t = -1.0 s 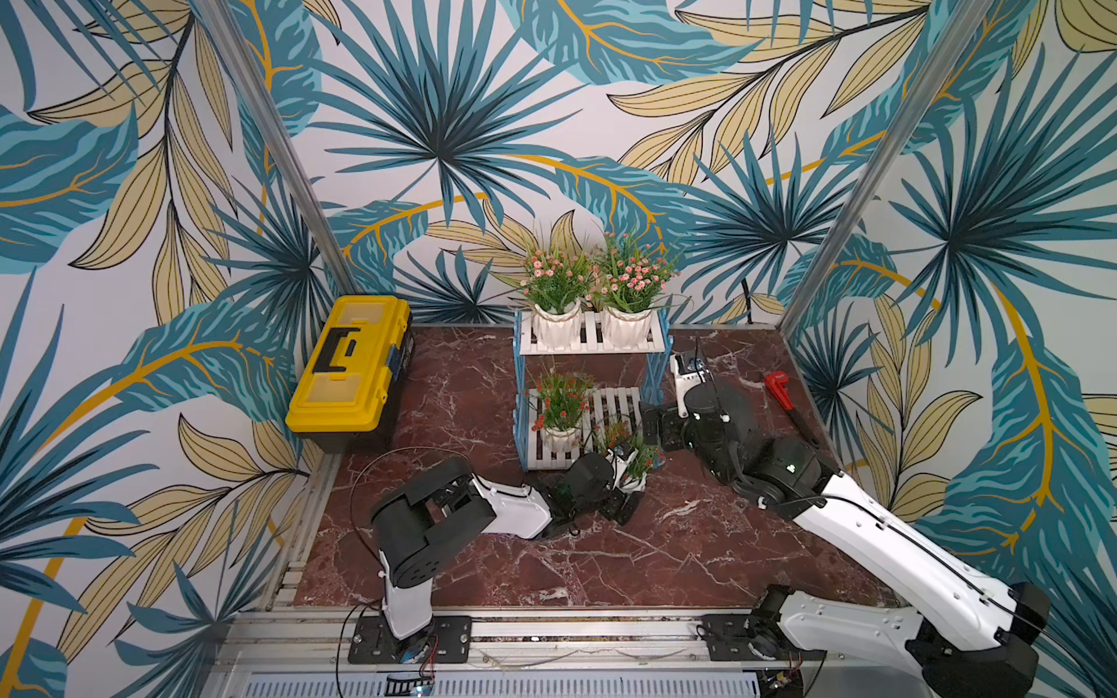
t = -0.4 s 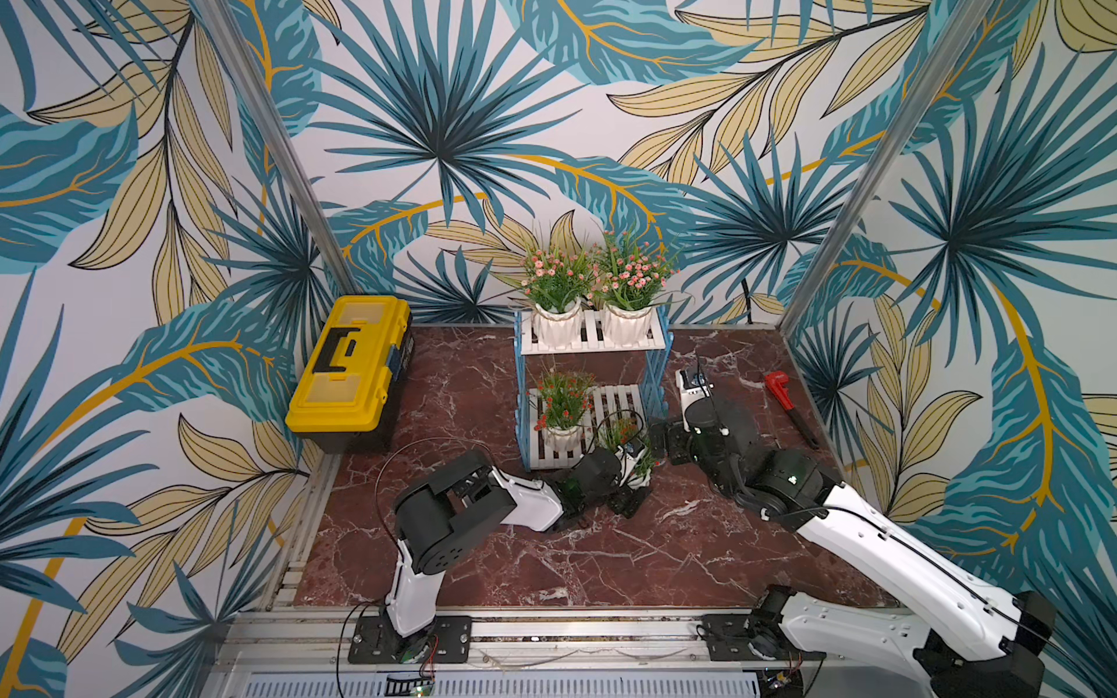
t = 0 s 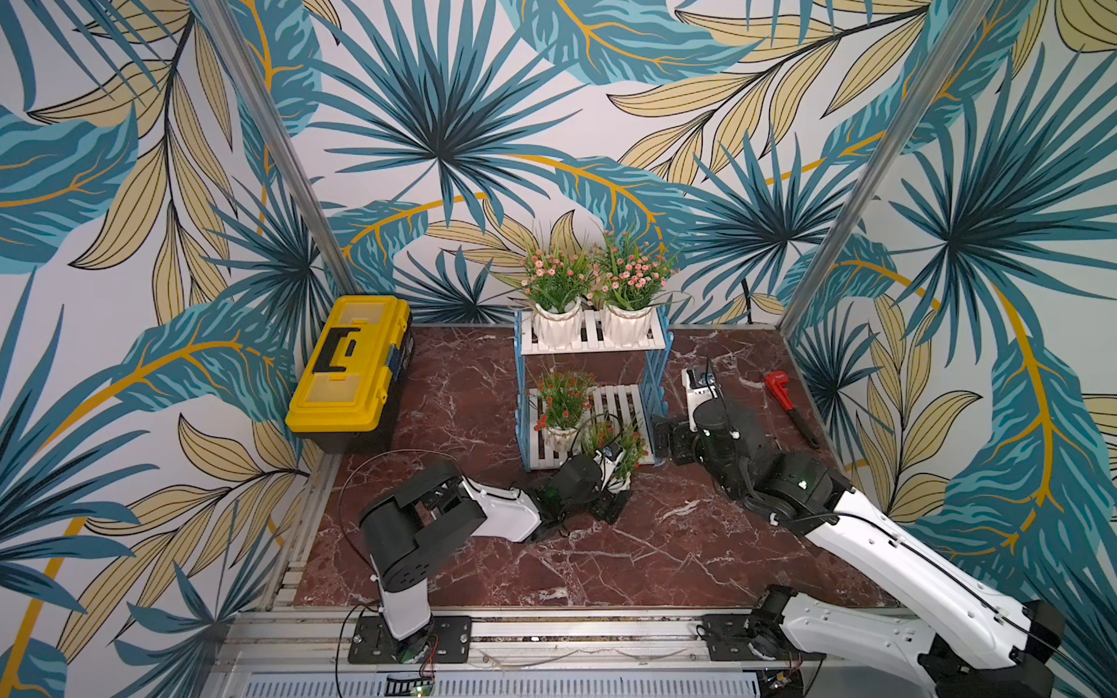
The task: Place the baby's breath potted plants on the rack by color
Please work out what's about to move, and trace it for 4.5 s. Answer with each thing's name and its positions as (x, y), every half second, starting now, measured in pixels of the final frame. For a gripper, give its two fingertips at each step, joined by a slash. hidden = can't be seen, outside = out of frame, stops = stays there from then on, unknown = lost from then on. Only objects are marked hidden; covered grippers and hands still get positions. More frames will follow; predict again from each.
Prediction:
red-flowered plant in white pot: (616, 455) (630, 419) (622, 406) (621, 405) (622, 409) stops
left gripper: (613, 445)/(630, 462) (623, 410)/(640, 421) (619, 398)/(638, 408) (621, 395)/(639, 406) (624, 394)/(642, 404) (620, 387)/(638, 396) (590, 382)/(608, 388) (494, 367)/(512, 369) (424, 366)/(442, 365) (422, 384)/(439, 384)
right gripper: (686, 372)/(709, 368) (700, 372)/(724, 368) (711, 379)/(734, 375) (711, 384)/(734, 381) (711, 388)/(734, 385) (715, 389)/(737, 386) (709, 388)/(731, 385) (718, 365)/(739, 365) (739, 363)/(758, 365) (741, 389)/(759, 392)

